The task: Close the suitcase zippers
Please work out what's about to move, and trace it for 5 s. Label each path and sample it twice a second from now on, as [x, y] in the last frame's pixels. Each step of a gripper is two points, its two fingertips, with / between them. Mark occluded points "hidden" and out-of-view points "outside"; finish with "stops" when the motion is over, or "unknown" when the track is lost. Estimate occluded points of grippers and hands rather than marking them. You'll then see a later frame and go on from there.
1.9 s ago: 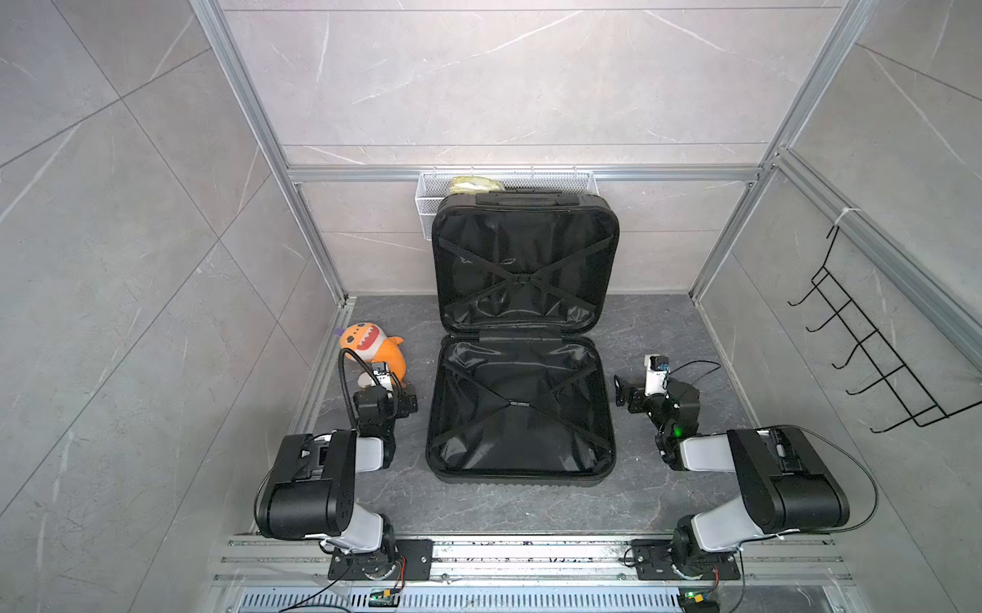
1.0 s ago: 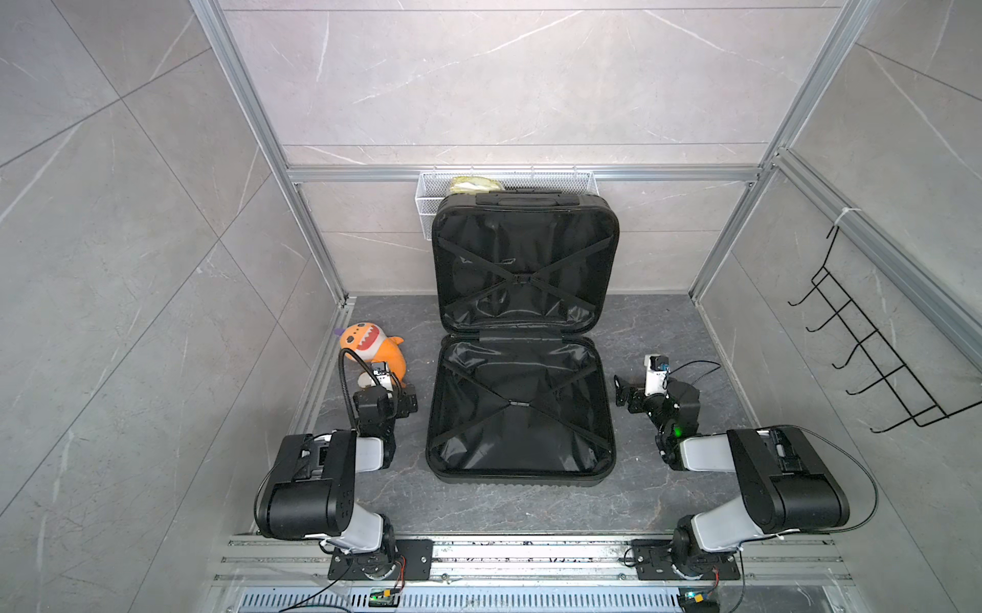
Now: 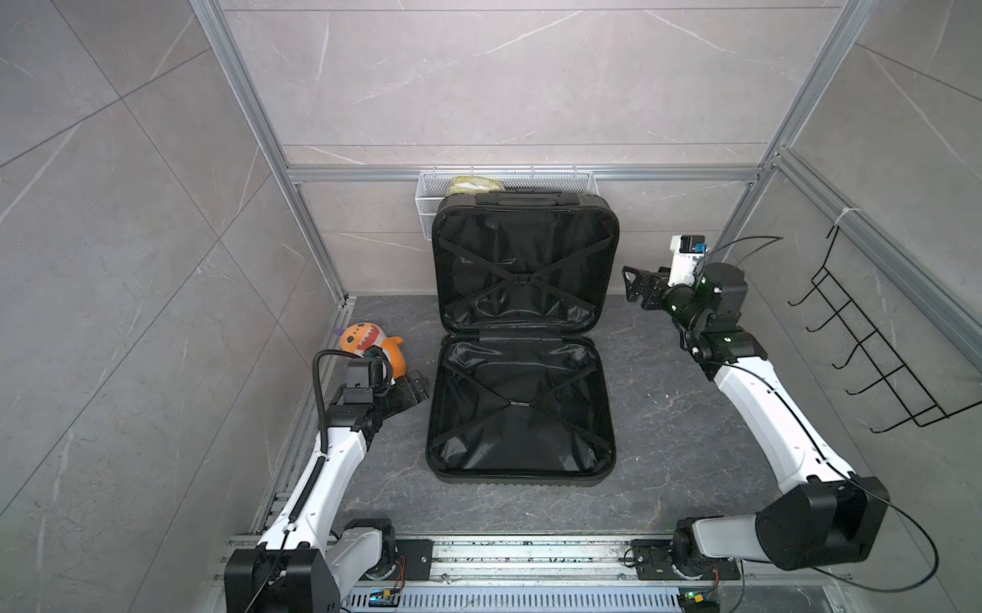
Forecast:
black hard-shell suitcase: [522, 337] [522, 337] [522, 337] [524, 336] [529, 335] [533, 340] [529, 348] [525, 355] stops
left gripper: [422, 375]/[430, 392] [435, 392]/[439, 405] [437, 398]/[439, 408] [439, 397]/[440, 406] [442, 391]/[443, 402] [448, 384]/[449, 394] [446, 379]/[448, 389] [438, 371]/[442, 382] [429, 365]/[433, 378] [431, 364]/[436, 375] [429, 353]/[433, 366]
right gripper: [624, 270]/[628, 297] [616, 251]/[619, 276] [615, 234]/[617, 258] [616, 231]/[618, 254] [624, 245]/[625, 268] [630, 286]/[631, 309] [620, 344]/[625, 367] [623, 362]/[627, 386] [627, 353]/[630, 375] [626, 349]/[628, 368] [618, 357]/[620, 374]

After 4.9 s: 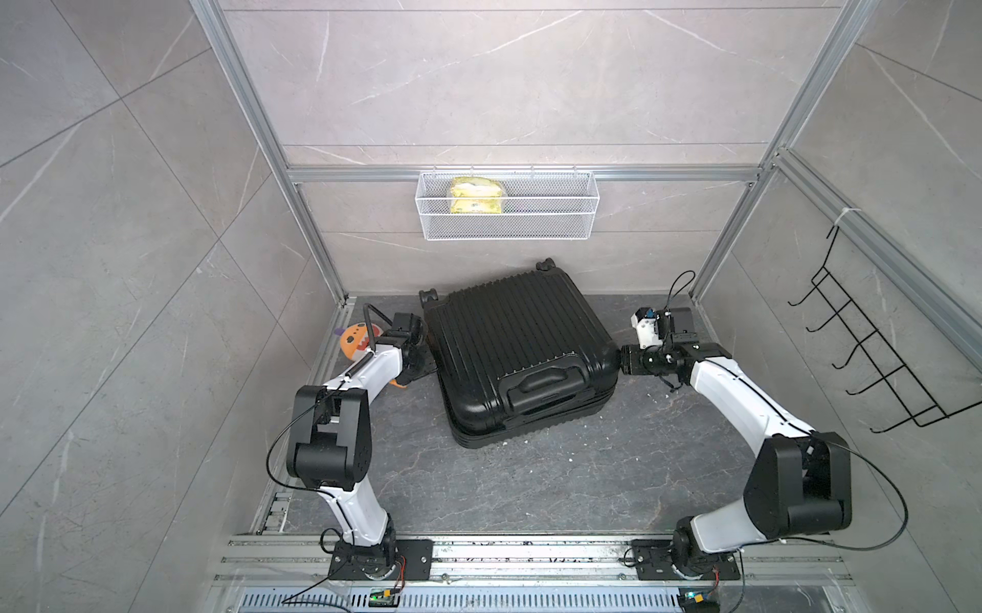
black hard-shell suitcase: [520, 356] [511, 354] [517, 354] [519, 354] [519, 354] [528, 356] [523, 357] [504, 355] [496, 355] stops
left gripper: [430, 356]/[434, 368] [422, 339]/[424, 351] [455, 357]/[449, 369] [497, 374]/[487, 384] [532, 388]/[521, 395] [528, 389]/[518, 394] [488, 372]/[482, 380] [450, 349]/[447, 361] [442, 324]/[438, 337] [445, 306]/[440, 319] [446, 306]/[441, 318]
right gripper: [620, 352]/[621, 369] [605, 383]/[609, 402] [624, 362]/[628, 384] [635, 355]/[638, 379] [641, 355]/[644, 379] [644, 356]/[646, 380] [643, 367]/[646, 390] [629, 389]/[636, 412] [605, 401]/[617, 424] [584, 409]/[599, 430] [575, 410]/[587, 428]

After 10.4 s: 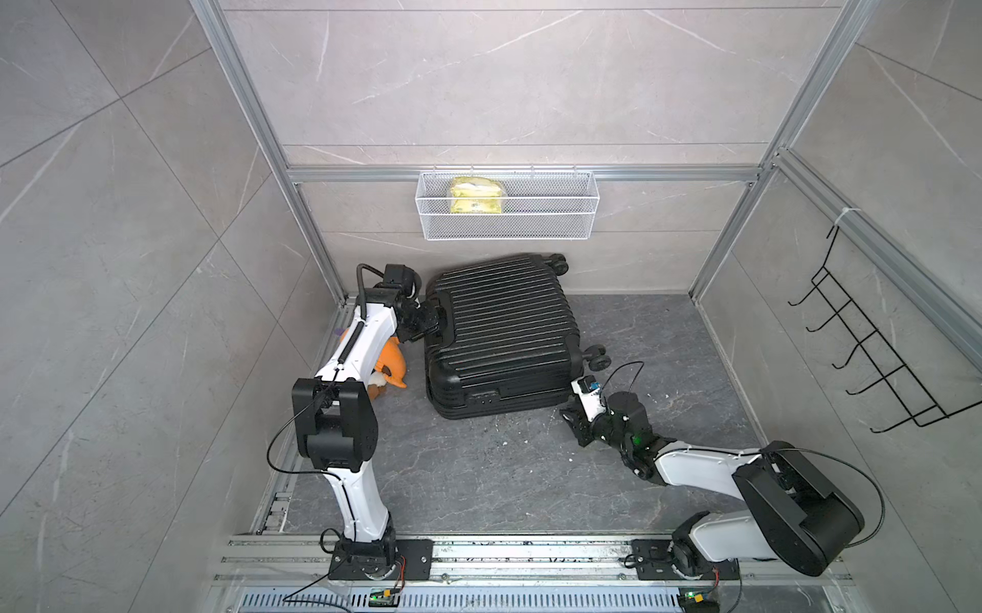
black hard-shell suitcase: [502, 337] [496, 335] [494, 334] [494, 334] [494, 334] [494, 334] [494, 335] [495, 337] [501, 340] [518, 346] [524, 348]
left gripper: [445, 314]/[443, 326] [436, 308]/[434, 321] [434, 306]/[433, 319] [434, 306]/[433, 319] [434, 306]/[433, 319] [434, 306]/[433, 319] [435, 302]/[434, 314] [438, 301]/[436, 314] [445, 315]/[443, 327] [467, 340]/[463, 351] [486, 363]/[480, 373]
right gripper: [560, 409]/[566, 414] [565, 396]/[568, 405] [562, 395]/[566, 403] [562, 393]/[565, 401] [562, 392]/[565, 399] [562, 391]/[565, 399] [563, 394]/[566, 402] [557, 397]/[561, 405] [546, 403]/[551, 410] [525, 423]/[530, 430] [503, 438]/[509, 445]

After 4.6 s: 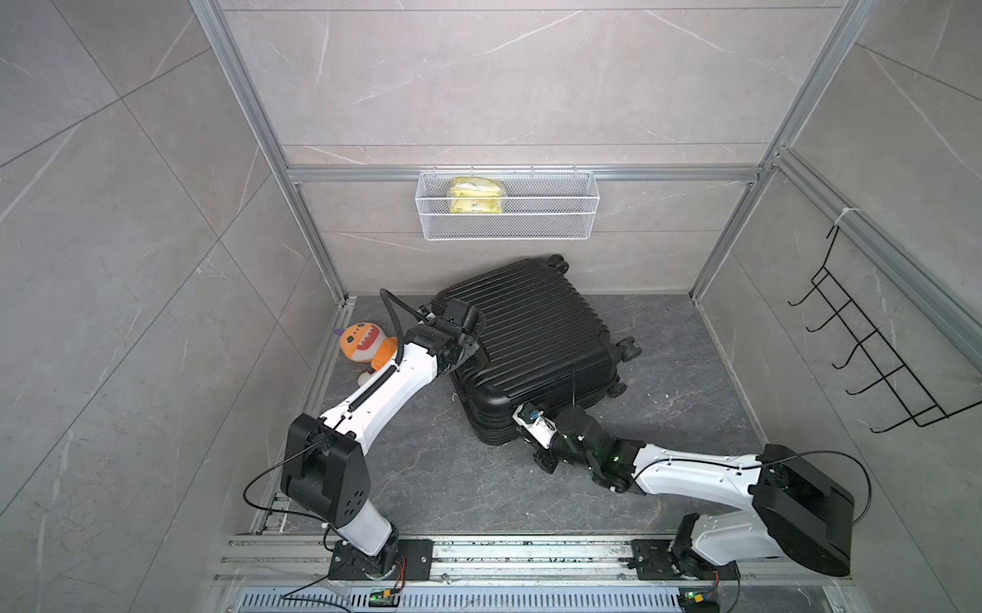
black hard-shell suitcase: [523, 348] [525, 348] [525, 343] [540, 340] stops
left gripper: [474, 346]/[469, 357] [491, 369]/[483, 379] [496, 371]/[488, 380] [500, 319]/[494, 333] [488, 348]/[475, 359] [491, 364]/[477, 373] [501, 370]/[489, 377] [512, 377]/[498, 382] [522, 381]/[509, 385] [538, 378]/[524, 383] [568, 372]/[555, 379]
right gripper: [519, 429]/[523, 437] [497, 441]/[503, 447] [505, 435]/[509, 443] [543, 431]/[548, 437] [546, 430]/[551, 436] [548, 429]/[552, 435] [549, 429]/[553, 435] [565, 429]/[569, 435] [572, 429]/[576, 435] [559, 424]/[564, 430] [550, 420]/[555, 426]

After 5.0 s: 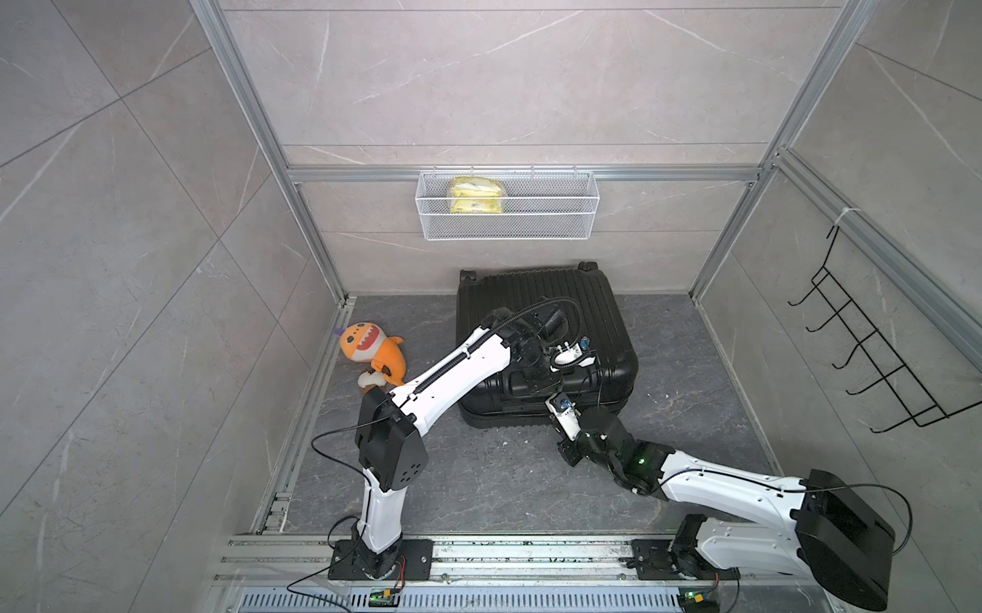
black hard-shell suitcase: [543, 346] [535, 341] [527, 337] [524, 336] [525, 337] stops
left gripper: [568, 374]/[554, 380] [578, 352]/[567, 360] [585, 334]/[576, 345] [585, 334]/[575, 345] [588, 324]/[580, 336] [590, 303]/[583, 316] [569, 291]/[559, 312] [532, 336]/[519, 353] [513, 392]/[499, 399] [525, 405]/[511, 411] [540, 409]/[527, 414]

